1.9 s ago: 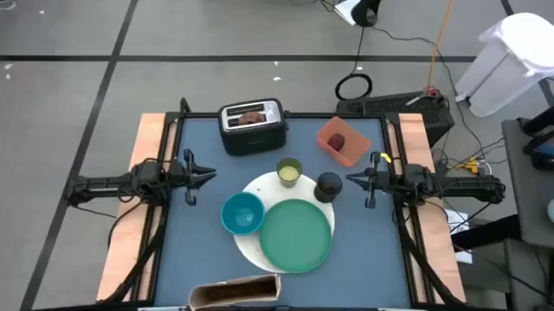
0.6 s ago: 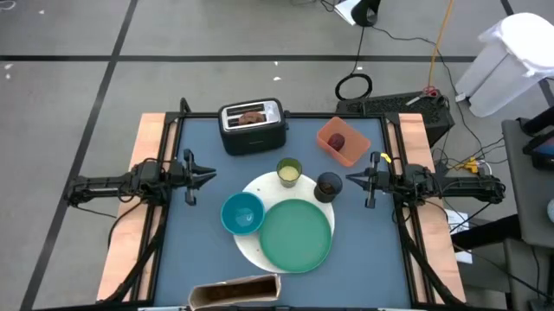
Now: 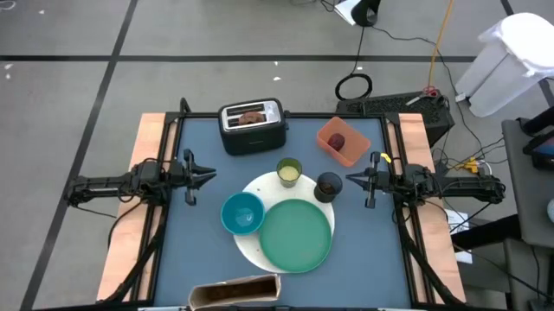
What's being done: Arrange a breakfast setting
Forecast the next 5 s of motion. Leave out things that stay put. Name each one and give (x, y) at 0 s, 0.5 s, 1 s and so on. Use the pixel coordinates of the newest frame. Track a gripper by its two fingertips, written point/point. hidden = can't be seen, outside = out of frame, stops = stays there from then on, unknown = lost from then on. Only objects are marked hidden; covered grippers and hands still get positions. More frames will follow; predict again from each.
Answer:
robot's left gripper: (216, 171)/(216, 175) (214, 168)/(214, 173) (212, 161)/(211, 175) (201, 171)/(193, 188) (201, 175)/(192, 194) (221, 188)/(212, 208) (229, 211)/(223, 233) (200, 244)/(194, 264) (178, 278)/(177, 297) (188, 299)/outside (196, 293)/outside

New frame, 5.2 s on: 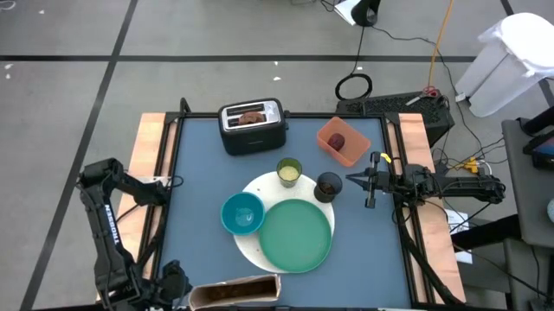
purple cereal box: (235, 291) (235, 291) (235, 291) (235, 291) (236, 291) (239, 288) (245, 284) (248, 278) (253, 266) (266, 238) (282, 205)
robot's left gripper: (195, 294)/outside (196, 291)/outside (198, 290)/outside (204, 285)/(203, 307) (213, 285)/(211, 309) (222, 277)/(221, 300) (223, 283)/(223, 291) (228, 280)/(228, 281) (222, 268)/(222, 268) (241, 238)/(241, 238) (258, 211)/(258, 211)
robot's right gripper: (345, 179)/(345, 178) (345, 179)/(345, 178) (345, 179)/(345, 178) (345, 179)/(345, 178) (345, 179)/(345, 178) (345, 179)/(345, 178) (345, 179)/(345, 178) (345, 179)/(345, 178) (345, 179)/(345, 178) (345, 179)/(345, 178) (352, 170)/(352, 169)

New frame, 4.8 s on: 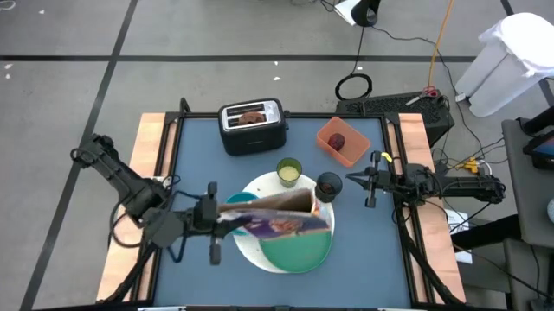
purple cereal box: (276, 215) (290, 191) (298, 168) (303, 155) (305, 148) (306, 146) (307, 148) stops
robot's left gripper: (253, 218)/(253, 219) (264, 197)/(264, 197) (270, 177)/(270, 177) (272, 166)/(272, 166) (275, 159)/(275, 159) (275, 159)/(275, 159) (275, 159)/(275, 159) (275, 161)/(275, 161) (275, 162)/(276, 163) (275, 161)/(276, 164) (272, 158)/(275, 171)
robot's right gripper: (346, 177)/(346, 176) (365, 162)/(365, 161) (371, 161)/(371, 157) (370, 168)/(365, 153) (358, 174)/(353, 158) (336, 175)/(333, 159) (322, 184)/(318, 165) (315, 182)/(311, 162) (315, 178)/(312, 165) stops

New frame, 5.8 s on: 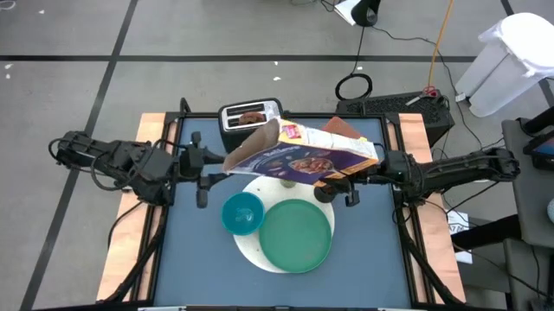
purple cereal box: (300, 153) (301, 158) (302, 157) (302, 162) (299, 170) (295, 175) (290, 184) (288, 190) (279, 190) stops
robot's left gripper: (234, 161)/(236, 173) (227, 173)/(229, 183) (229, 179)/(231, 188) stops
robot's right gripper: (321, 177)/(320, 165) (324, 181)/(323, 170) (328, 178)/(328, 167) (331, 183)/(330, 172) (335, 183)/(334, 172) (331, 188)/(330, 177) (331, 193)/(329, 183) (332, 195)/(330, 184) (323, 193)/(321, 182) stops

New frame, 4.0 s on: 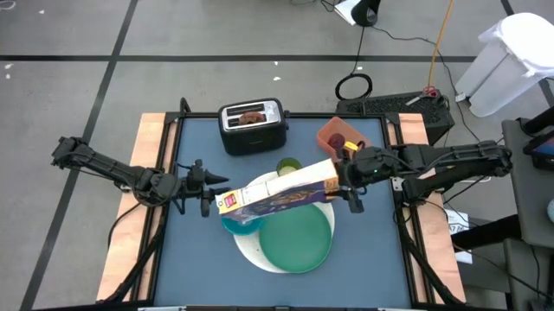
robot's left gripper: (230, 180)/(231, 189) (229, 180)/(231, 189) (229, 180)/(231, 189) (229, 180)/(231, 189) (229, 181)/(231, 190) (229, 196)/(229, 203) (232, 192)/(231, 201) (235, 189)/(234, 199) (234, 195)/(234, 195) stops

